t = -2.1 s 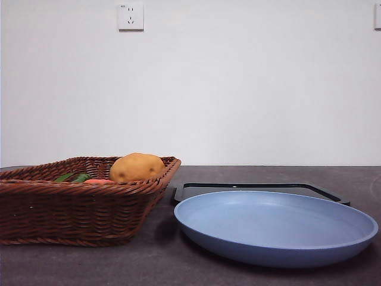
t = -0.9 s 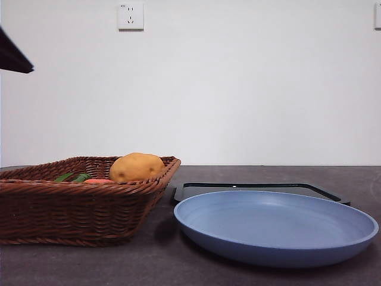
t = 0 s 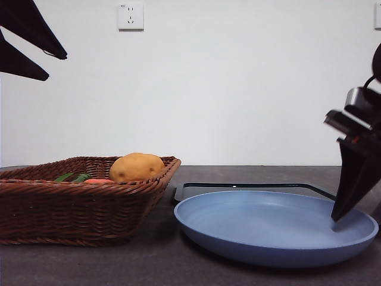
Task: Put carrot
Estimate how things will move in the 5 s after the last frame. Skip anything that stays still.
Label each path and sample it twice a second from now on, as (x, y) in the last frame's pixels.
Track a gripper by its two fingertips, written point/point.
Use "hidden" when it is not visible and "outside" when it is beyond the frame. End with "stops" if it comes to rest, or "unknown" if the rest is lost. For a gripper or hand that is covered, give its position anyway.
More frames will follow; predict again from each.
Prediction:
carrot with green leaves: (97, 190) (97, 190) (97, 190) (98, 184) (130, 125) (231, 45) (273, 156) (260, 160) (240, 159) (241, 178) (241, 179)
blue plate: (276, 228) (284, 224) (317, 179) (319, 164) (319, 164) (317, 163) (311, 162) (291, 170) (255, 166) (254, 186) (254, 187)
left gripper: (46, 77)/(65, 57) (47, 84)/(76, 54) (92, 140)/(124, 133) (93, 187)/(123, 188) (121, 136)/(144, 138) (229, 57)/(254, 55) (275, 152)/(306, 149) (200, 23)/(233, 0) outside outside outside
right gripper: (335, 219)/(368, 225) (354, 216)/(364, 223) outside outside outside outside outside (363, 164)/(373, 171) (306, 162)/(313, 166) (301, 173)/(315, 178) (311, 116)/(326, 124)

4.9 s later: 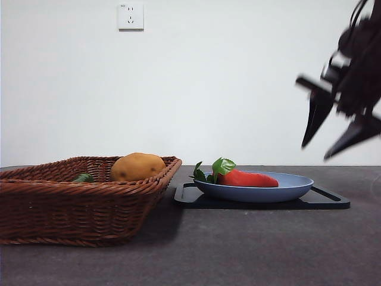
right gripper: (303, 147)/(325, 159) (324, 60)/(327, 60) outside outside (349, 18)/(352, 23) stops

